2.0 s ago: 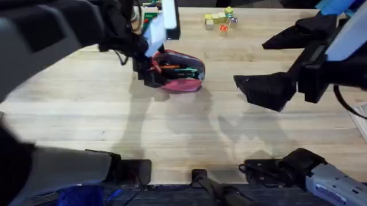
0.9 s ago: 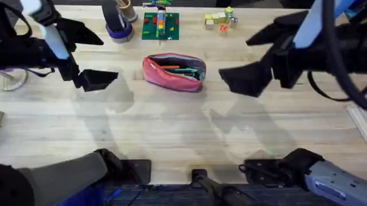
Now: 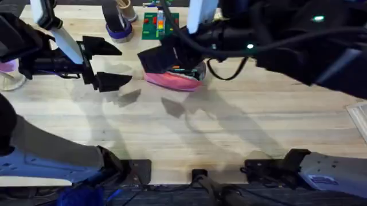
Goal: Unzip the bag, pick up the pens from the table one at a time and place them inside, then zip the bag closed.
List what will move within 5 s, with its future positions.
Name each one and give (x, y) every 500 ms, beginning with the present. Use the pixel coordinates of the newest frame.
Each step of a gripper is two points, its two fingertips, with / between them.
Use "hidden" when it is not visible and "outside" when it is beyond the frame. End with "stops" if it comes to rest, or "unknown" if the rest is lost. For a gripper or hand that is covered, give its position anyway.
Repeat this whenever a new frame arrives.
robot's left gripper: (121, 54)/(130, 74) (122, 53)/(131, 74) (122, 53)/(131, 74) (122, 53)/(131, 74) (122, 53)/(131, 74) (122, 53)/(131, 74) (122, 53)/(131, 74) (122, 53)/(131, 74) (121, 52)/(130, 74) (124, 52)/(133, 73) (143, 55)/(148, 76)
robot's right gripper: (145, 55)/(173, 39) (147, 68)/(174, 57) (146, 66)/(174, 55) (134, 59)/(162, 49) (126, 69)/(151, 58) (131, 67)/(150, 59) (141, 61)/(149, 58) (146, 59)/(146, 59) (145, 53)/(145, 53) (147, 55)/(147, 55) (147, 55)/(147, 55)

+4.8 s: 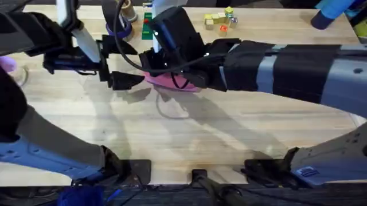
robot's left gripper: (137, 53)/(143, 75) (146, 56)/(151, 77) (149, 65)/(149, 66) (151, 65)/(151, 65) (150, 66)/(150, 66) (150, 66)/(150, 66) (150, 65)/(151, 69) (149, 57)/(153, 78) (142, 54)/(148, 74) (131, 53)/(139, 72) (126, 57)/(134, 74)
robot's right gripper: (147, 55)/(147, 55) (147, 55)/(147, 55) (148, 55)/(148, 55) (170, 52)/(170, 52) (206, 41)/(206, 41) (197, 38)/(197, 38) (167, 53)/(182, 44) (159, 54)/(183, 39) (152, 36)/(178, 20) (138, 36)/(164, 21) (128, 45)/(153, 31)

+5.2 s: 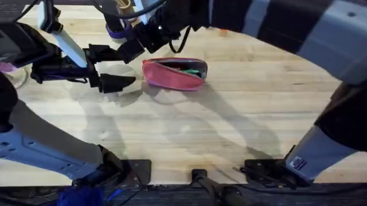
robot's left gripper: (126, 58)/(134, 76) (126, 59)/(134, 77) (126, 59)/(134, 77) (126, 59)/(134, 77) (126, 59)/(134, 77) (126, 59)/(134, 77) (127, 59)/(134, 77) (138, 60)/(144, 79) (138, 58)/(144, 76) (148, 57)/(153, 74) (148, 55)/(153, 72)
robot's right gripper: (128, 54)/(151, 39) (130, 61)/(151, 48) (135, 65)/(150, 55) (142, 60)/(144, 59) (141, 58)/(141, 58) (142, 56)/(142, 56) (142, 55)/(142, 55) (142, 48)/(142, 48) stops

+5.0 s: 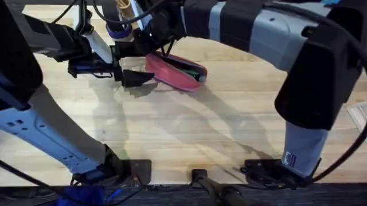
pink zippered pencil bag: (175, 70) (176, 71) (177, 71) (178, 71) (191, 70) (204, 69) (214, 67) (209, 69) (204, 73) (199, 78) (198, 79)
robot's left gripper: (148, 55)/(153, 72) (147, 55)/(151, 66) (150, 61)/(150, 61) (151, 61)/(151, 61) (155, 60)/(155, 60) (157, 60)/(157, 60) (152, 61)/(152, 61) (152, 61)/(152, 61) (152, 61)/(152, 61) (156, 59)/(157, 63) (161, 58)/(162, 64)
robot's right gripper: (142, 47)/(142, 47) (142, 47)/(142, 47) (141, 49)/(142, 49) (150, 46)/(150, 46) (170, 47)/(170, 47) (187, 51)/(187, 51) (220, 42)/(220, 42) (211, 40)/(211, 40) (196, 48)/(196, 48) (186, 55)/(186, 55) (173, 59)/(194, 44)

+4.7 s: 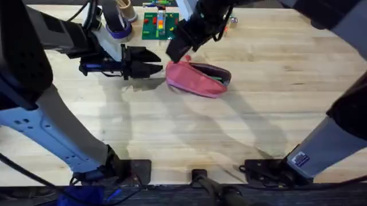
robot's left gripper: (160, 60)/(161, 64) (160, 53)/(164, 70) (173, 56)/(175, 76) (177, 64)/(178, 71) (177, 68)/(177, 68) (177, 68)/(177, 68) (177, 68)/(177, 68) (177, 68)/(177, 68) (180, 68)/(180, 68) stops
robot's right gripper: (176, 59)/(191, 48) (173, 59)/(194, 44) (173, 59)/(194, 44) (173, 59)/(194, 44) (173, 61)/(194, 46) (174, 68)/(191, 57) (178, 62)/(187, 59) (183, 61)/(183, 61) (192, 58)/(193, 58) (216, 57)/(216, 57) (240, 58)/(240, 58)

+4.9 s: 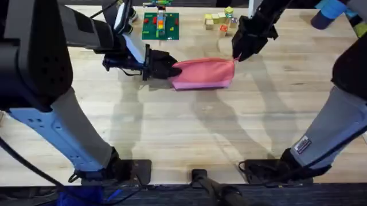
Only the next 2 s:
robot's left gripper: (180, 68)/(180, 68) (181, 69)/(181, 69) (179, 68)/(179, 68) (178, 66)/(178, 69) (174, 59)/(176, 78)
robot's right gripper: (239, 57)/(239, 57) (239, 68)/(239, 68) (238, 67)/(256, 74) (225, 39)/(251, 40) (223, 45)/(249, 43)

